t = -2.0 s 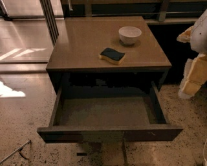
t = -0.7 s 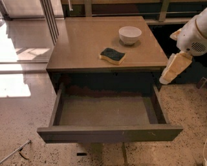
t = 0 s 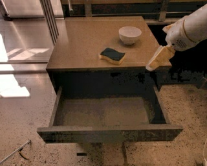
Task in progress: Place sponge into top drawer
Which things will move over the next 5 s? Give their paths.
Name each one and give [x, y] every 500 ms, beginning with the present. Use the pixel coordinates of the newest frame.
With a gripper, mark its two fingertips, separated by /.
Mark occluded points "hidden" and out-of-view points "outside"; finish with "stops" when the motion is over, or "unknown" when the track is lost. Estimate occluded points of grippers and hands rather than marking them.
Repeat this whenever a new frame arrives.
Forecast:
yellow sponge with dark green top: [112, 56] [112, 56] [112, 56] [112, 56] [112, 56] [112, 56] [112, 56] [112, 56] [112, 56] [113, 55] [116, 55]
robot gripper with yellow fingers: [148, 68]/[163, 29] [142, 61]/[159, 26] [134, 57]/[152, 26] [123, 59]/[141, 28] [117, 61]/[133, 31] [112, 62]/[127, 33] [109, 63]/[123, 35] [108, 64]/[121, 38] [107, 65]/[120, 40] [109, 61]/[116, 50] [114, 61]/[120, 49]

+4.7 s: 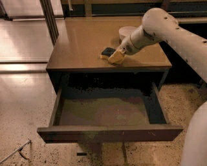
yellow sponge with dark green top: [113, 55] [118, 55] [120, 57] [119, 61] [116, 70] [116, 75] [115, 86] [114, 99] [114, 108] [115, 108] [115, 109]
robot gripper with yellow fingers: [110, 61]/[116, 50] [116, 61]/[122, 49] [118, 62]/[123, 50] [117, 67]/[122, 54] [114, 77]/[117, 62] [115, 81]/[117, 66] [115, 93]/[116, 78] [114, 106]/[115, 91] [114, 114]/[115, 100] stops

